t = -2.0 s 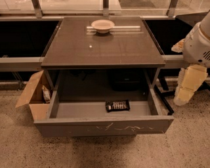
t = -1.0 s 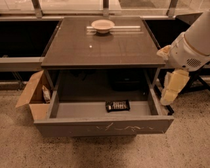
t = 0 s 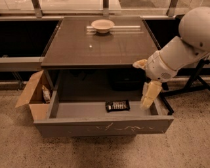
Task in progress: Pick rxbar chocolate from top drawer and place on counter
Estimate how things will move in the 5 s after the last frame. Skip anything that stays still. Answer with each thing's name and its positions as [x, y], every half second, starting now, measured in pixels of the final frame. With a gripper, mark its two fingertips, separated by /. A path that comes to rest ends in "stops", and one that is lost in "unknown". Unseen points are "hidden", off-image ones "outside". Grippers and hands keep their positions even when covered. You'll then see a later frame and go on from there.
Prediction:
robot gripper with yellow fingers: [133, 65]/[143, 108] [129, 70]/[139, 110] [124, 75]/[135, 113] [120, 80]/[131, 115] [116, 87]/[126, 116] [115, 89]/[127, 117] [115, 98]/[124, 116] [117, 99]/[120, 106] [116, 98]/[121, 109] [115, 97]/[121, 111] [116, 98]/[122, 113]

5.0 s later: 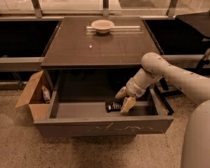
black rxbar chocolate bar: [118, 106] [118, 106] [118, 106] [118, 106] [118, 106] [119, 107] [119, 105] [123, 100] [124, 96] [125, 91] [126, 86]
robot gripper with yellow fingers: [116, 98]/[122, 113] [116, 97]/[123, 115] [117, 92]/[126, 118] [115, 96]/[121, 115] [114, 100]/[117, 110] [114, 101]/[117, 110] [115, 99]/[118, 109] [118, 94]/[122, 104] [120, 89]/[123, 100] [120, 84]/[124, 95] [120, 79]/[125, 90]

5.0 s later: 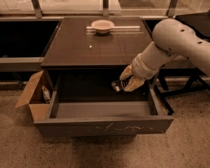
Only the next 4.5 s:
black rxbar chocolate bar: [126, 86] [129, 70] [130, 65] [134, 58] [137, 53] [138, 48] [140, 44] [139, 45] [135, 51] [132, 56]
robot gripper with yellow fingers: [120, 79]/[125, 90] [124, 63]/[128, 75] [124, 57]/[129, 70] [129, 50]/[133, 63] [132, 45]/[135, 57] [135, 40]/[137, 53] [137, 36]/[138, 48] [136, 38]/[137, 49] [137, 31]/[140, 55] [138, 23]/[143, 60]

